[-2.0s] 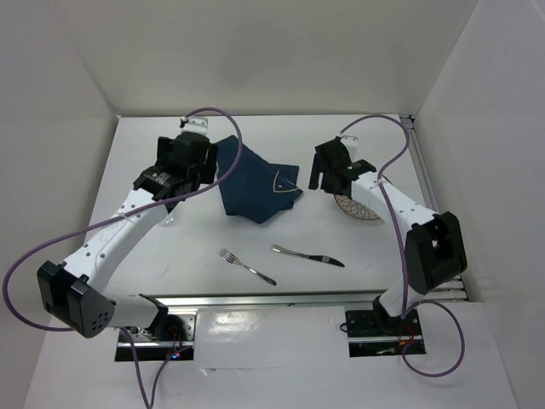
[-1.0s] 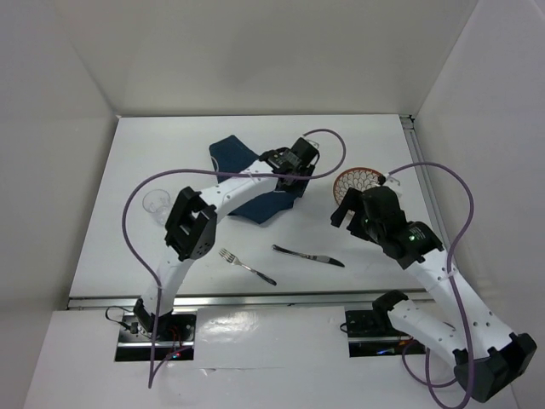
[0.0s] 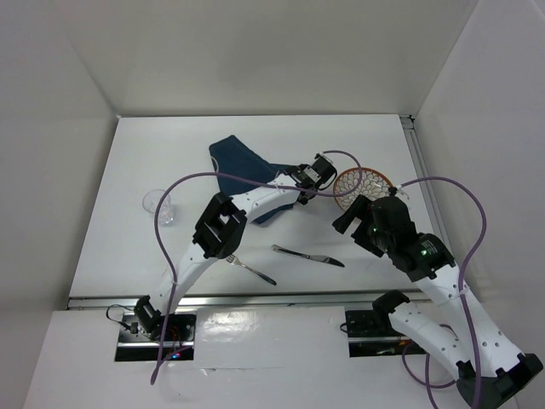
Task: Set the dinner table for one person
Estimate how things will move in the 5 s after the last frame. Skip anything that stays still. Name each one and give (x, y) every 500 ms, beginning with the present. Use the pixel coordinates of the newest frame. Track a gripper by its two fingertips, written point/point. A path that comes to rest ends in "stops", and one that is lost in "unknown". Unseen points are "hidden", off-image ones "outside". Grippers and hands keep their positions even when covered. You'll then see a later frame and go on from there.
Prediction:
dark blue placemat: (253, 181) (252, 180) (268, 184) (260, 193) (258, 197) (249, 201) (250, 174) (256, 149) (259, 189) (261, 201) (261, 199)
robot's left gripper: (288, 190)/(296, 195) (291, 185)/(291, 185) (280, 150)/(280, 150) (203, 178)/(203, 178) (200, 190)/(200, 190) (199, 190)/(199, 190) (191, 146)/(191, 146) (189, 160)/(189, 160) (187, 188)/(197, 184) (218, 211)/(225, 210) (216, 216)/(223, 215)
robot's right gripper: (335, 223)/(359, 238) (334, 223)/(359, 238) (320, 222)/(345, 231) (291, 196)/(310, 198) (258, 181)/(280, 186) (268, 203)/(269, 203) (274, 130)/(274, 130) (289, 174)/(289, 174) (298, 204)/(322, 210) (308, 212)/(312, 213) (312, 217)/(316, 218)

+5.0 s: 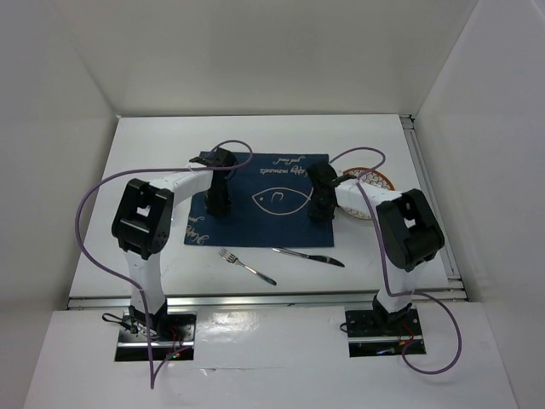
patterned plate with brown rim: (364, 193) (364, 193) (364, 193) (364, 193) (364, 193) (364, 193) (364, 193) (364, 193) (347, 188) (288, 186) (262, 191)
robot's left gripper: (216, 216)/(223, 215) (215, 212)/(221, 211) (213, 213)/(220, 211) (211, 215)/(218, 213) (207, 194)/(219, 191) (192, 178)/(210, 173) (192, 181)/(211, 177) (193, 183)/(211, 179) (193, 184)/(211, 180) (187, 181)/(205, 176) (181, 186)/(200, 181)
robot's right gripper: (313, 218)/(316, 219) (309, 208)/(312, 209) (312, 213)/(316, 214) (312, 213)/(317, 215) (308, 197)/(327, 202) (343, 187)/(367, 203) (364, 209)/(376, 231) (363, 214)/(367, 224) (372, 208)/(373, 209) (302, 185)/(303, 185) (283, 200)/(284, 201)

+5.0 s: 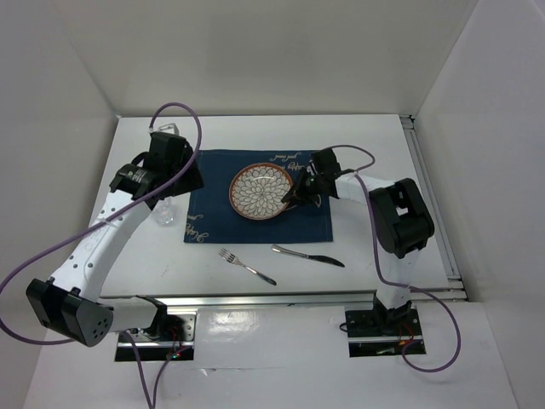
silver fork: (248, 267) (248, 267) (248, 267) (248, 267) (248, 267) (248, 267) (240, 254) (219, 210) (215, 199) stops
robot's left gripper: (181, 186)/(200, 181) (181, 190)/(200, 185) (181, 190)/(200, 185) (179, 192)/(197, 186) (158, 186)/(177, 177) (149, 178)/(168, 168) (148, 178)/(167, 168) (142, 175)/(161, 164) stops
robot's right gripper: (283, 200)/(284, 201) (278, 198)/(279, 199) (271, 190)/(286, 201) (264, 182)/(286, 181) (238, 270)/(255, 254) (244, 271)/(253, 262) (245, 267)/(245, 267) (222, 194)/(222, 194) (216, 194)/(216, 194) (218, 200)/(219, 201) (210, 195)/(220, 198)

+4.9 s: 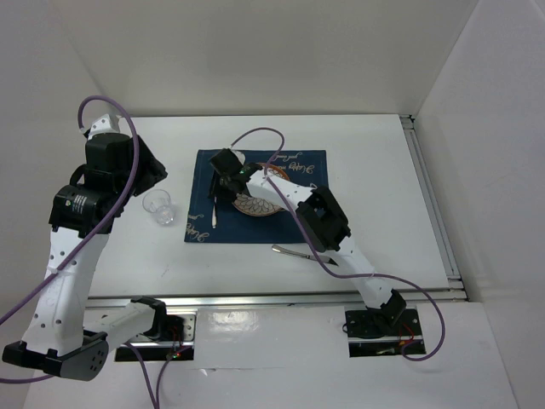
silver table knife: (308, 256) (308, 256) (308, 256) (308, 256) (308, 256) (307, 256) (306, 258) (306, 258) (306, 258) (324, 255) (348, 243)
robot's left gripper: (143, 176)/(162, 165) (143, 177)/(162, 166) (153, 179)/(172, 169) (182, 185)/(200, 179) (179, 184)/(197, 178) stops
robot's right gripper: (210, 196)/(220, 199) (205, 188)/(217, 187) (297, 257)/(317, 262) (291, 251)/(300, 254) (278, 243)/(287, 245) (274, 250)/(284, 251) (283, 260)/(294, 260) (287, 255)/(311, 263) (292, 264)/(308, 270) (313, 261)/(317, 264) (342, 251)/(346, 254)

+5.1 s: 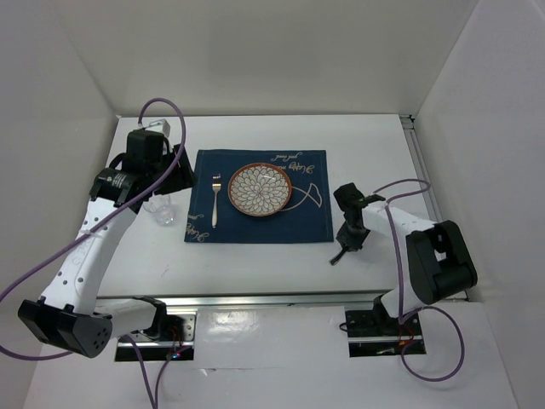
silver table knife: (353, 240) (353, 240) (353, 240) (352, 239) (356, 232) (329, 195) (303, 201) stops
robot's left gripper: (177, 183)/(196, 178) (177, 183)/(196, 178) (177, 183)/(196, 178) (177, 183)/(196, 178) (176, 182)/(196, 178) (176, 182)/(195, 177) (172, 180)/(192, 175) (171, 181)/(191, 176) (171, 185)/(191, 179) (167, 190)/(188, 184) (120, 199)/(135, 187)
robot's right gripper: (345, 245)/(351, 249) (348, 231)/(363, 240) (340, 238)/(353, 245) (345, 241)/(351, 245) (354, 235)/(357, 237) (322, 195)/(324, 196) (303, 209)/(305, 209) (302, 206)/(305, 206) (300, 204)/(308, 204) (299, 184)/(315, 184) (277, 175)/(298, 174)

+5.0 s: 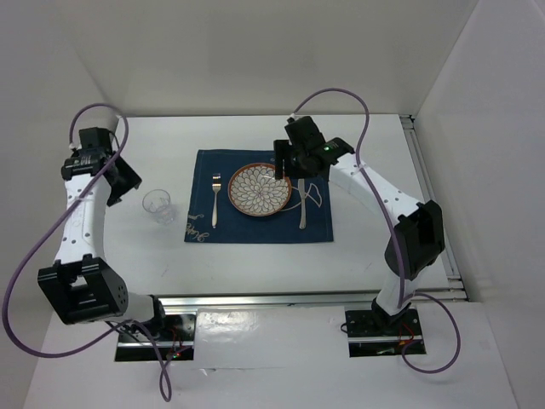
clear drinking glass: (159, 207) (160, 207) (164, 202) (195, 163) (291, 150) (312, 155) (310, 155) (307, 151) stops
robot's left gripper: (120, 199)/(135, 187) (137, 213)/(149, 201) (148, 209)/(149, 208) (191, 160)/(191, 160) (282, 150)/(282, 150) (298, 155)/(298, 155) (296, 156)/(296, 156) (295, 153)/(295, 153) (291, 154)/(304, 151) (289, 125)/(310, 120) (203, 160)/(231, 155)
robot's right gripper: (277, 175)/(298, 174) (280, 183)/(300, 181) (280, 185)/(301, 184) (296, 190)/(317, 191) (321, 195)/(342, 202) (345, 204)/(365, 216) (343, 213)/(363, 225) (342, 213)/(361, 225) (342, 214)/(361, 225) (340, 214)/(365, 227) (337, 199)/(367, 211)

